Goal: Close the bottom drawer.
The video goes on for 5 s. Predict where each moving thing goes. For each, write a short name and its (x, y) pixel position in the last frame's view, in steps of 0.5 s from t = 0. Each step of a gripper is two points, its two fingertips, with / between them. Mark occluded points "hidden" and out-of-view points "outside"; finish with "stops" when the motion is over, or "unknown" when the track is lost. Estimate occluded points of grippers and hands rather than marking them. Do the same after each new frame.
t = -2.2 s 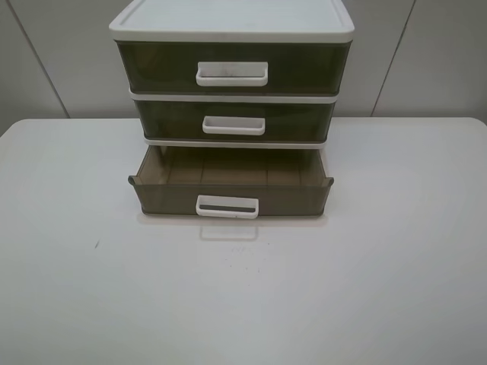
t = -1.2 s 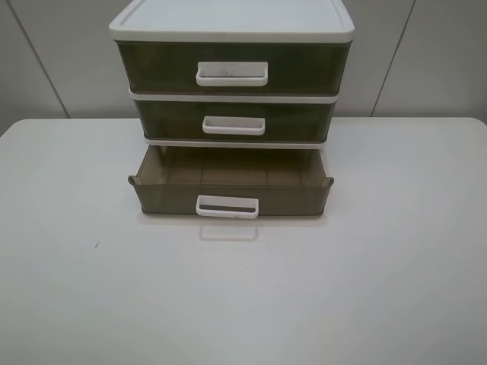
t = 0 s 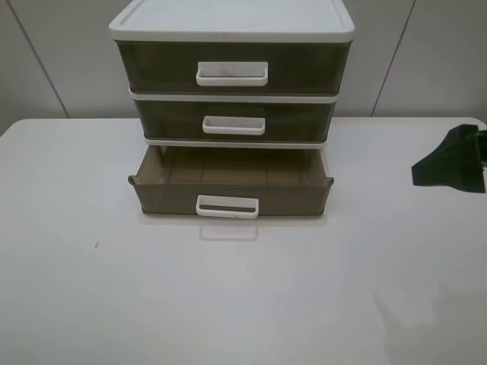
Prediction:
translucent drawer with white handle: (231, 181) (231, 181) (231, 181) (231, 181) (231, 181) (231, 181) (232, 180) (234, 177) (235, 174) (236, 171) (236, 169)
black robot gripper: (413, 182)/(412, 167) (328, 173)/(329, 159) (262, 190)/(268, 162) (232, 201)/(241, 171) (236, 202)/(247, 181) (235, 203)/(246, 189) (234, 200)/(245, 190) (234, 195)/(245, 187) (235, 188)/(245, 183) (235, 182)/(246, 177) (233, 178)/(244, 174)

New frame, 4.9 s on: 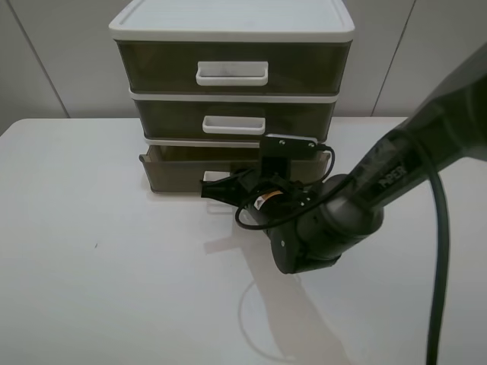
black robot gripper: (234, 179)/(245, 175) (230, 174)/(242, 171) (231, 170)/(243, 167) (232, 171)/(246, 167) (233, 171)/(248, 167) (293, 164)/(301, 154) outside outside outside outside outside

